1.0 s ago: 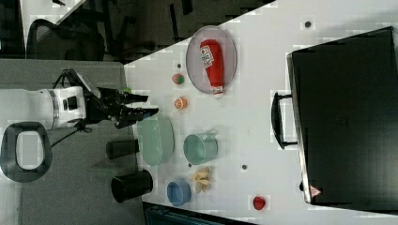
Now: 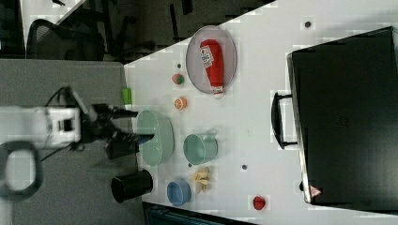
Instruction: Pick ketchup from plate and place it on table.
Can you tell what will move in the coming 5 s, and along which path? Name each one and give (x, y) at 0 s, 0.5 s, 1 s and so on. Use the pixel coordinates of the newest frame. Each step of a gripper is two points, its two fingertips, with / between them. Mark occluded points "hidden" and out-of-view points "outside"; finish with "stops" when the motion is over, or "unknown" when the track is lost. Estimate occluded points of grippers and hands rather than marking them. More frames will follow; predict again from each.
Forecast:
red ketchup bottle: (213, 65) (213, 65) (213, 65) (213, 65) (213, 62) (213, 59) (213, 56) (209, 59) (200, 74) (190, 89) (192, 102)
black robot gripper: (137, 114)/(154, 135) (161, 105)/(175, 120) (185, 95)/(196, 104) (209, 86)/(216, 89) (217, 75)/(224, 75) (224, 63)/(230, 62) (220, 61)/(226, 60) (216, 65)/(222, 64) (206, 81)/(212, 80) (197, 98)/(203, 97) (196, 111)/(202, 111)

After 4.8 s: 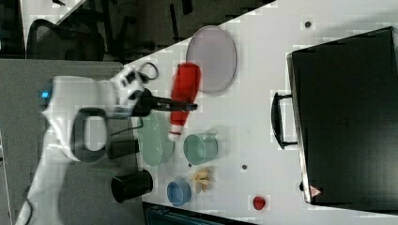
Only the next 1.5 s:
red ketchup bottle: (184, 98) (205, 108) (225, 118) (243, 127)
black robot gripper: (191, 108)/(197, 107) (203, 116)/(210, 117) (215, 125)/(223, 128) (225, 132)/(234, 137)

